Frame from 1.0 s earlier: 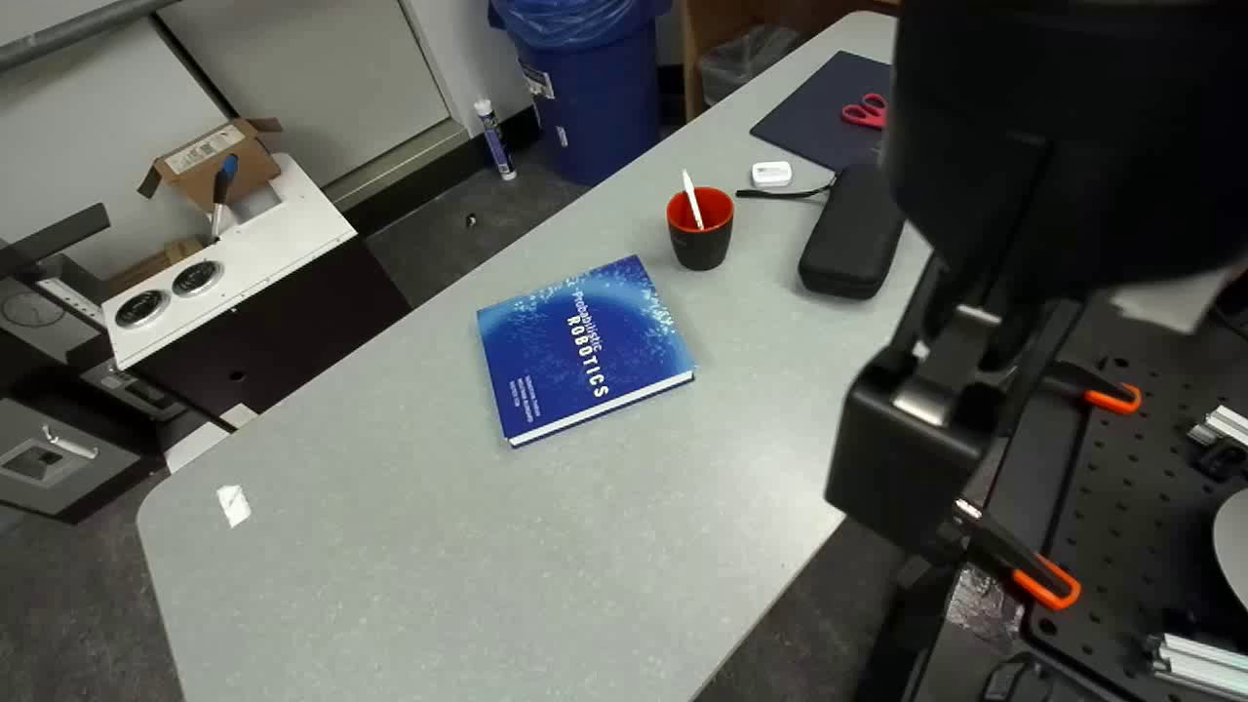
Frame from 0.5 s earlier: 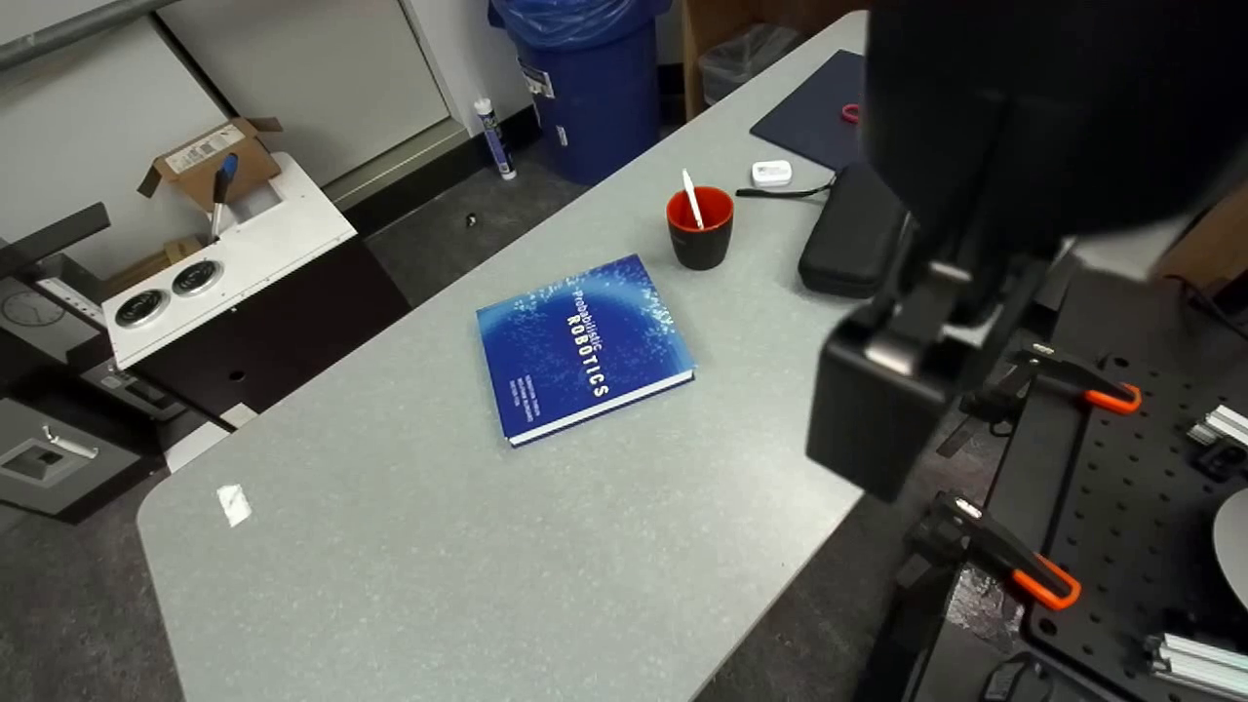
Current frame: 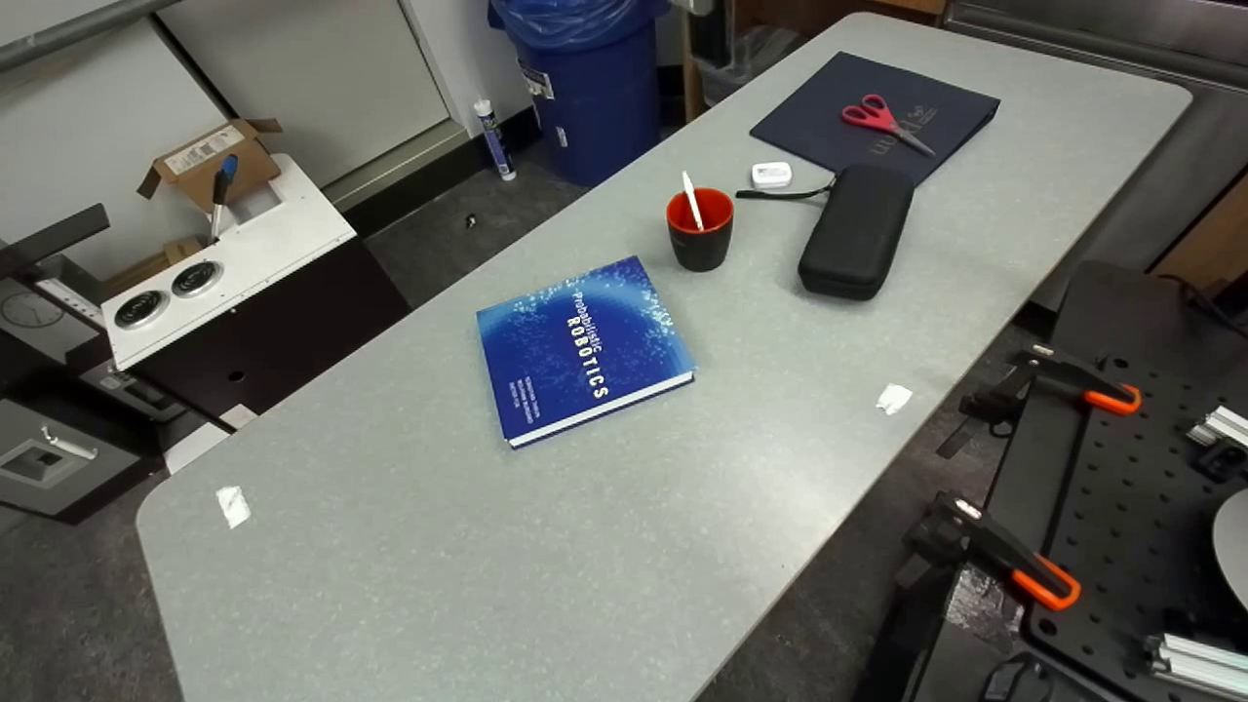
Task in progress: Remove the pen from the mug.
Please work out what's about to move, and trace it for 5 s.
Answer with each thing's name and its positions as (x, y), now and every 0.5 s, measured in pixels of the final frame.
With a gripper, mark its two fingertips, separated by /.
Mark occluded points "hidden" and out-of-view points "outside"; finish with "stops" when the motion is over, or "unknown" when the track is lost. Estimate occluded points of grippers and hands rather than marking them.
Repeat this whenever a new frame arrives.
white pen: (696, 213) (696, 213) (696, 213) (696, 213) (696, 213) (696, 213) (696, 213) (696, 213) (696, 213) (686, 202) (676, 191)
robot gripper: outside (711, 89)/(834, 18) (698, 103)/(810, 46) (706, 108)/(806, 63) (704, 115)/(792, 74) (674, 152)/(744, 119) (667, 154)/(735, 121) (660, 177)/(716, 151) (653, 201)/(696, 181) (654, 181)/(682, 169) (655, 161)/(667, 156)

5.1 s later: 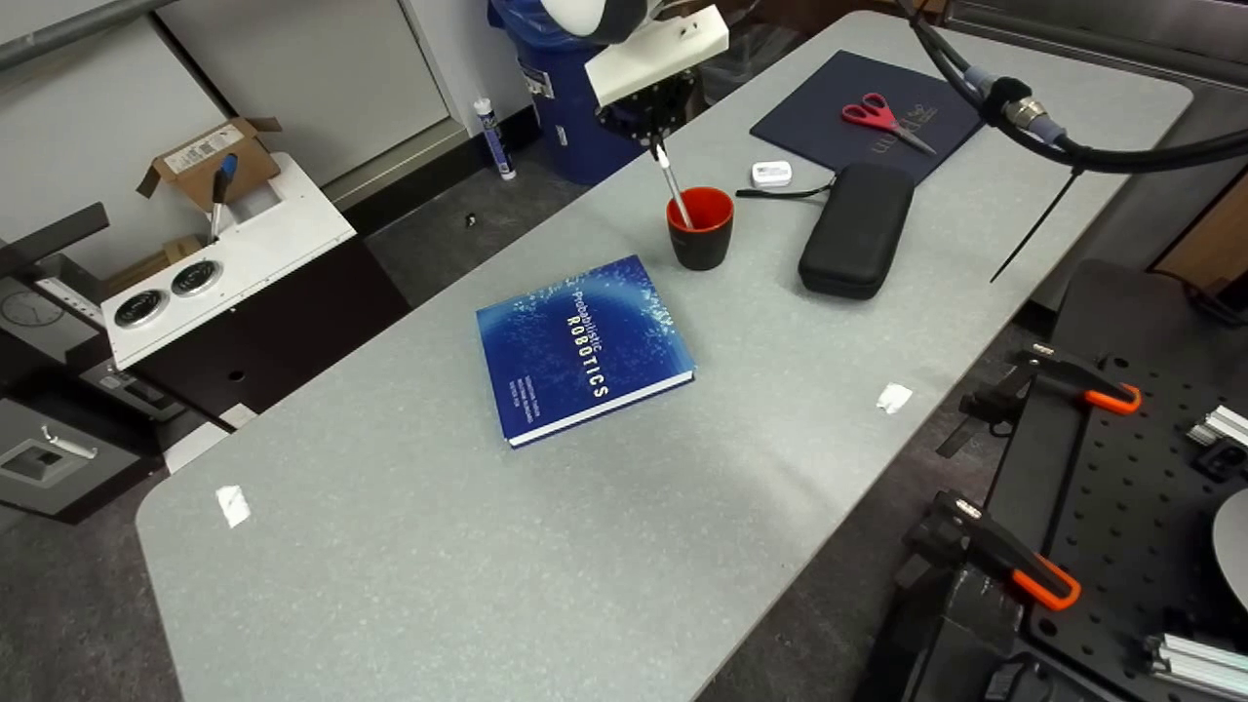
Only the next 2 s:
white pen: (675, 189) (718, 232) (761, 275) (791, 300) (794, 291)
robot gripper: (655, 158)/(665, 154) (690, 206)/(699, 200) (724, 253)/(732, 246) (740, 289)/(756, 272) (721, 298)/(759, 259)

